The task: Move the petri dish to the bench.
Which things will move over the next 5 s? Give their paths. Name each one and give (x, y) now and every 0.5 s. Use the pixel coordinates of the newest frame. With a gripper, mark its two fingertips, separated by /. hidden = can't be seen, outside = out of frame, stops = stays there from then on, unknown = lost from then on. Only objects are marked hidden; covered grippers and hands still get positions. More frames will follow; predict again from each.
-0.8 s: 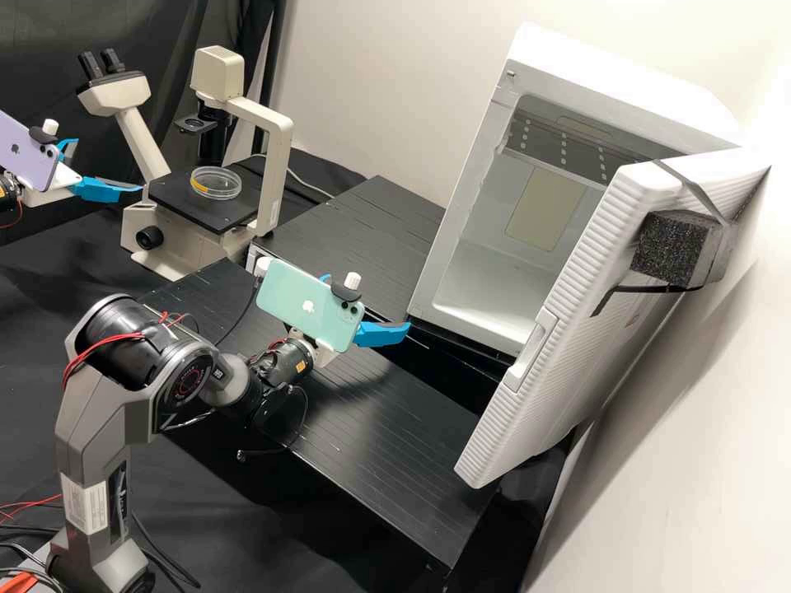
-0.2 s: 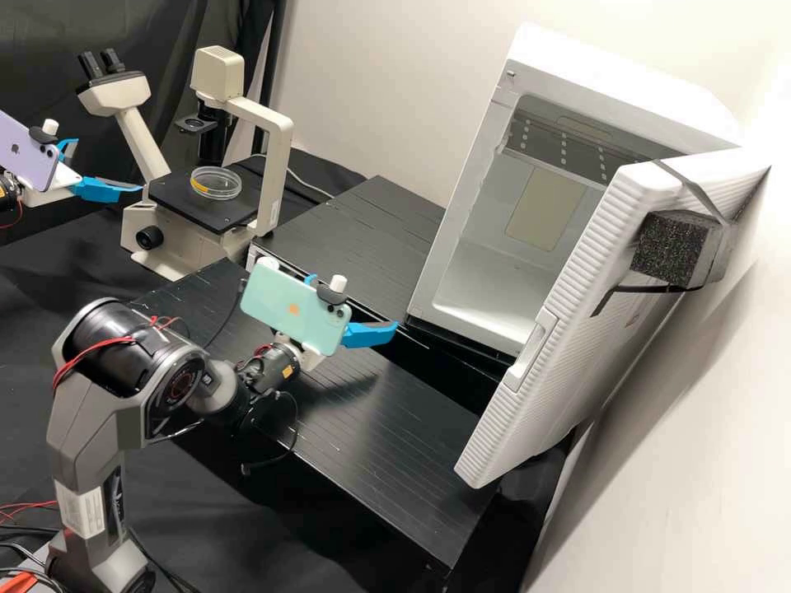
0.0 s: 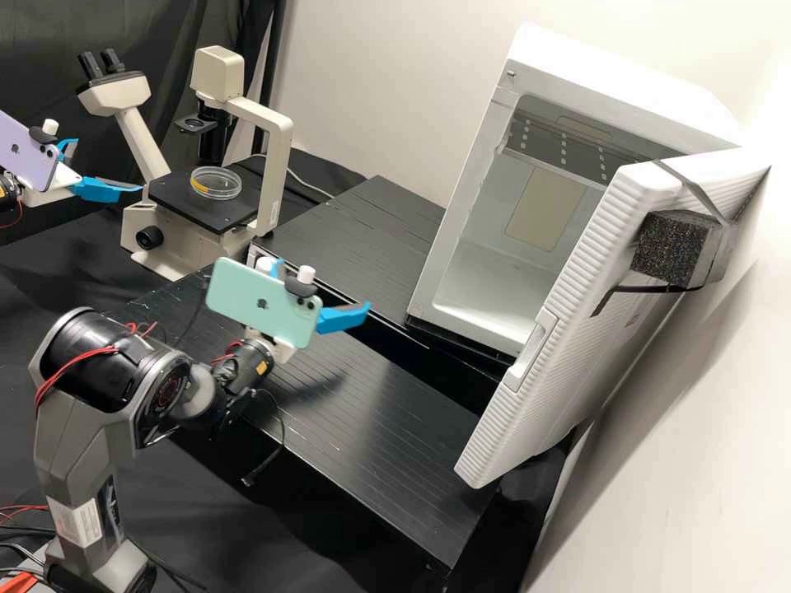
robot's right gripper: (370, 311)/(274, 263) (292, 237)/(181, 212) (246, 187)/(136, 180) (248, 175)/(147, 162) (255, 174)/(161, 156) (256, 187)/(166, 168) (254, 191)/(165, 172) (241, 192)/(186, 178) stops

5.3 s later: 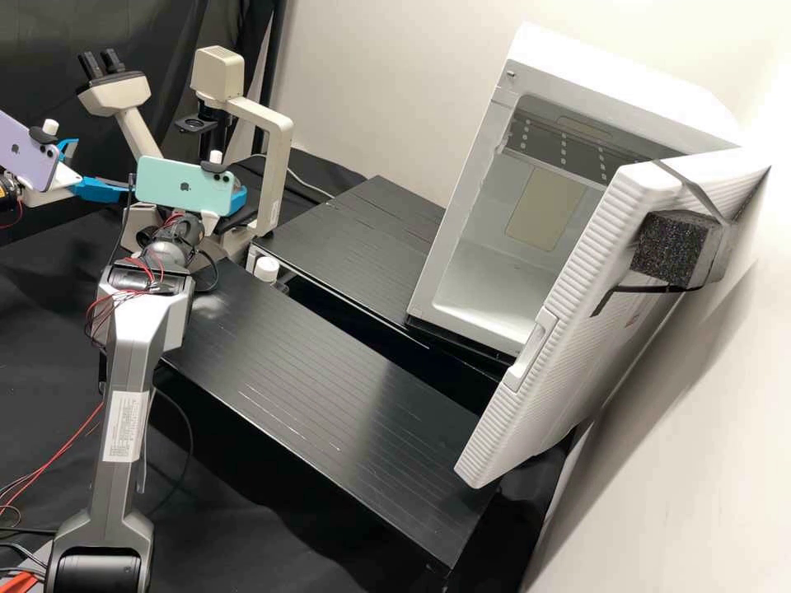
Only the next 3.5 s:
clear petri dish with yellow tape: (216, 185) (215, 195) (223, 210) (245, 241) (309, 322) (321, 351) stops
robot's right gripper: (241, 198)/(186, 184) (241, 202)/(183, 186) (248, 209)/(186, 193) (273, 248)/(207, 230) (342, 337)/(283, 308) (346, 367)/(289, 335) (357, 385)/(265, 333) (361, 383)/(269, 327)

